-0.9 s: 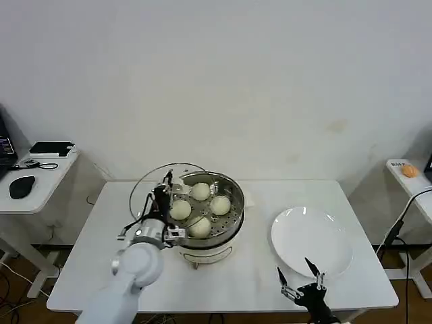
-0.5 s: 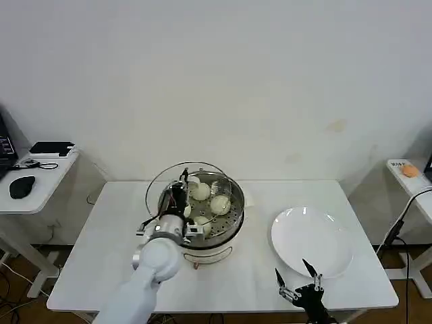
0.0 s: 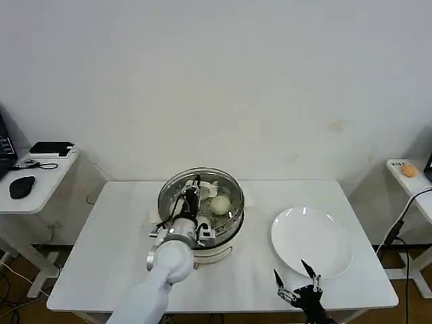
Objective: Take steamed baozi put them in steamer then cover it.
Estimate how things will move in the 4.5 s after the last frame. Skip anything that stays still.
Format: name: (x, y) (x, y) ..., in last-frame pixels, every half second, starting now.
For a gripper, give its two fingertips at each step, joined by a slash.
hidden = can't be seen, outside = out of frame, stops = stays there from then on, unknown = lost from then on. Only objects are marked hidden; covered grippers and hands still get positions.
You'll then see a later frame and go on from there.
robot's left gripper: (203, 178)/(203, 178) (203, 180)/(203, 180) (205, 182)/(205, 182) (205, 182)/(205, 183) (204, 175)/(206, 192) (197, 176)/(200, 193) (186, 181)/(193, 199) (137, 205)/(162, 218) (99, 236)/(128, 237) (99, 248)/(127, 247)

